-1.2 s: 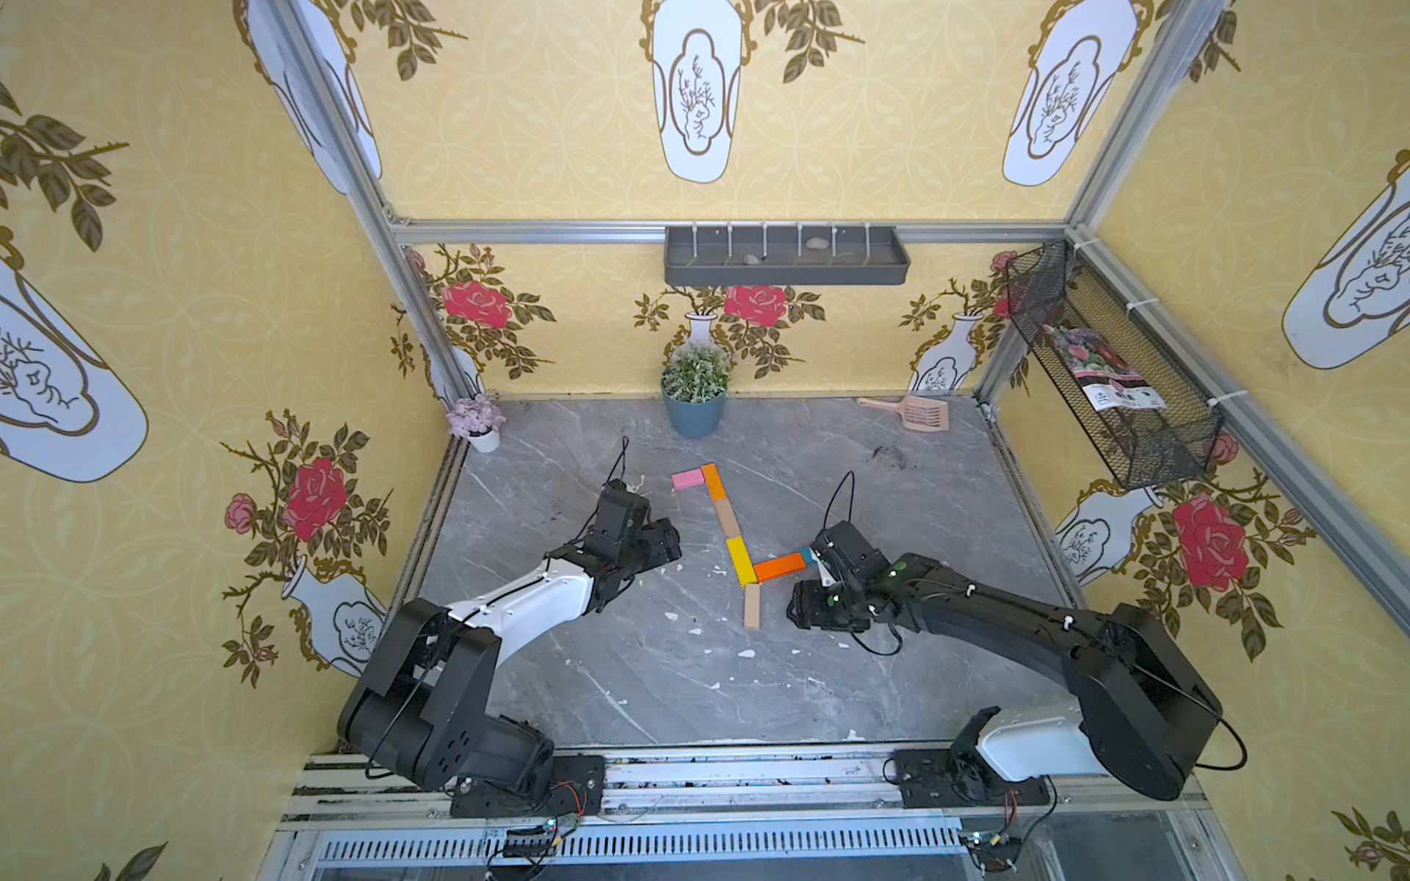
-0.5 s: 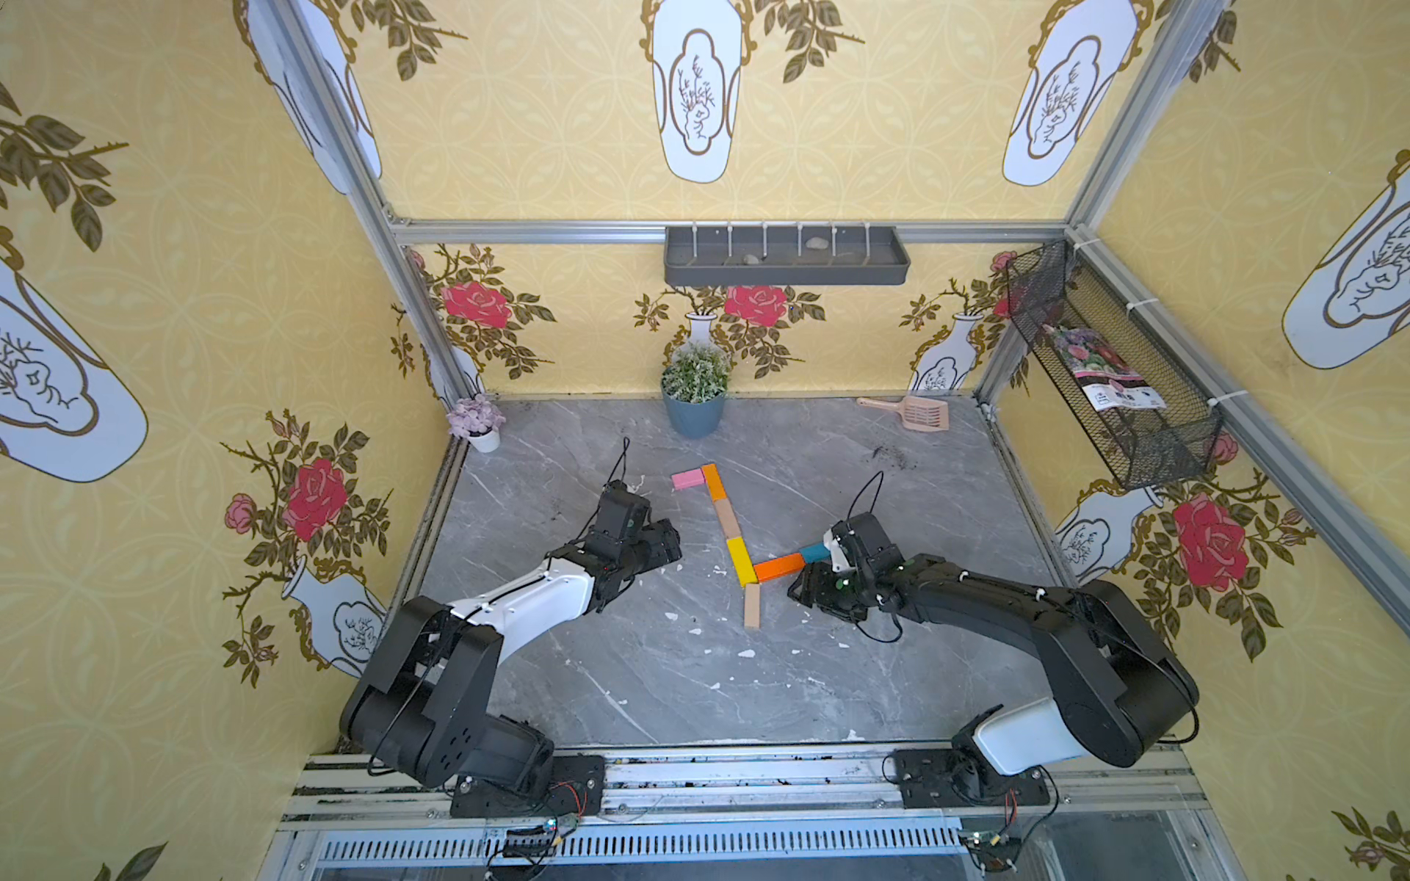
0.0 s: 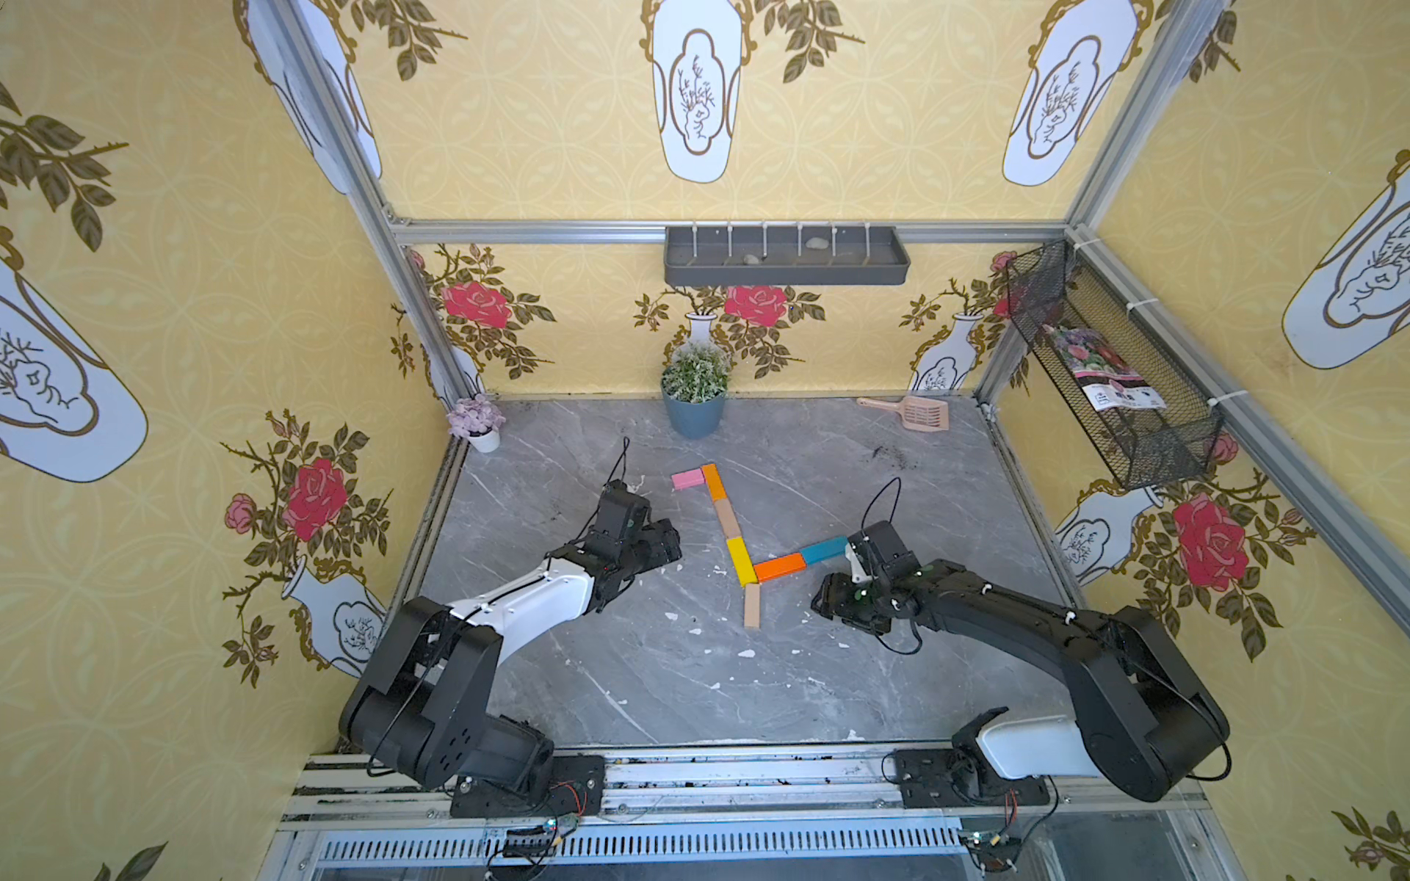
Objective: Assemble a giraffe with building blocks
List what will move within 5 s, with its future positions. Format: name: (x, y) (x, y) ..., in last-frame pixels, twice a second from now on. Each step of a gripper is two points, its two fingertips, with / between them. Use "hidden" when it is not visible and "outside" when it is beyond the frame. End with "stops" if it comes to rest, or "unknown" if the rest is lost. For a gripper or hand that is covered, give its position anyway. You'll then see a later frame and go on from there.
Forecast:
plain wooden block: hidden (846, 599) hidden hidden hidden hidden (857, 573) stops
left gripper: (679, 553)/(672, 531) (679, 553)/(672, 531) (679, 553)/(672, 531) (679, 553)/(672, 531) (677, 553)/(670, 529) (676, 553)/(670, 529) (692, 563)/(690, 533) (703, 570)/(705, 535) (701, 568)/(703, 531) (698, 564)/(701, 529) (617, 559)/(645, 532)
right gripper: (815, 612)/(824, 590) (841, 616)/(853, 592) (830, 613)/(847, 589) (823, 603)/(840, 581) (831, 585)/(848, 563) (834, 578)/(851, 556) (859, 549)/(878, 520) (899, 515)/(919, 485) (919, 548)/(1007, 564) (941, 533)/(1011, 555) (940, 531)/(1010, 554)

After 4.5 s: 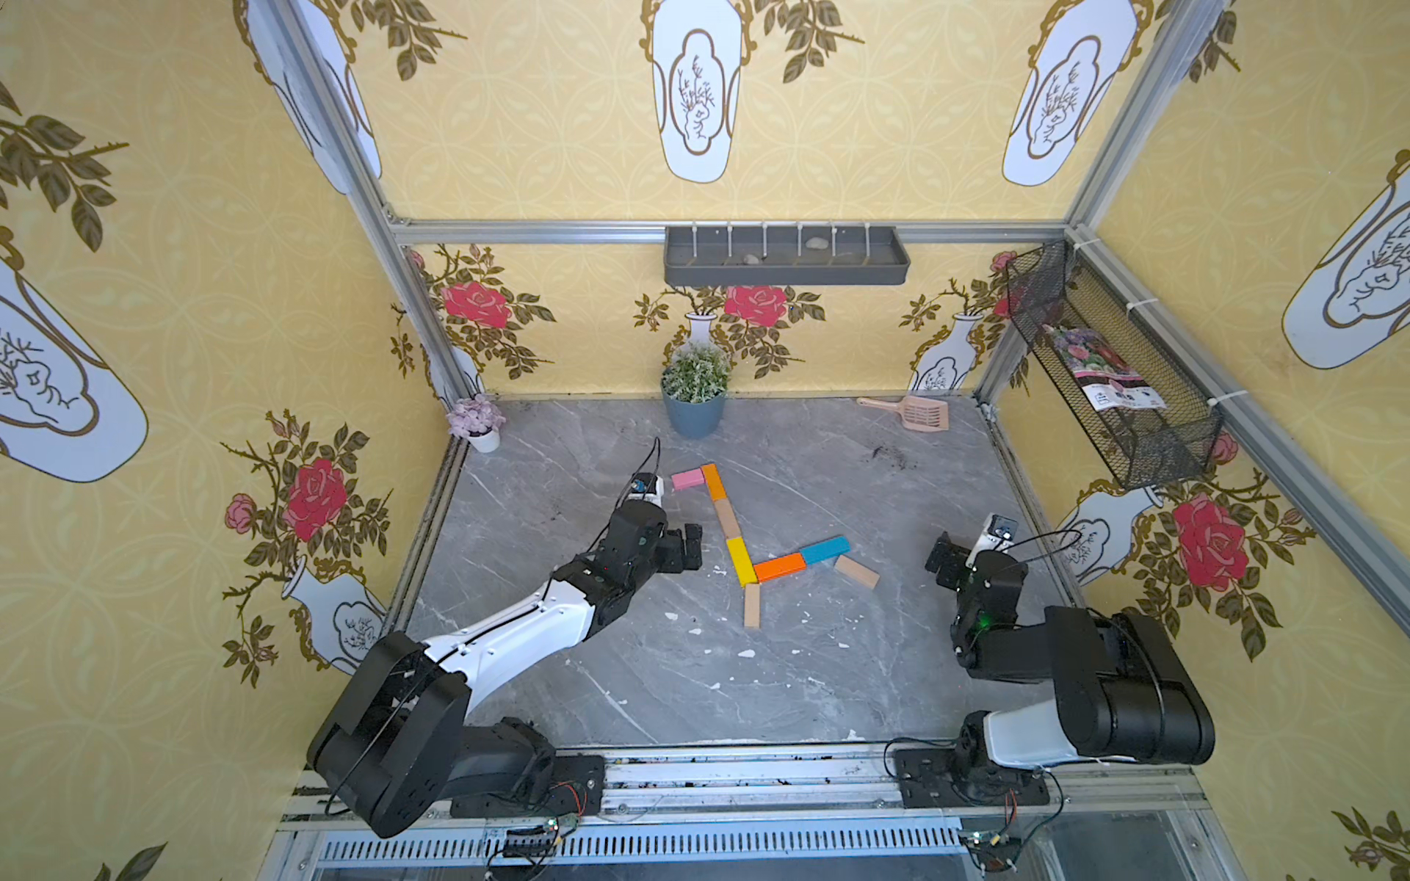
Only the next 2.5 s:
left gripper: (698, 564)/(701, 529) (617, 559)/(645, 532) (536, 554)/(589, 535) (485, 545)/(553, 532) (481, 532)/(549, 517) (478, 524)/(546, 509)

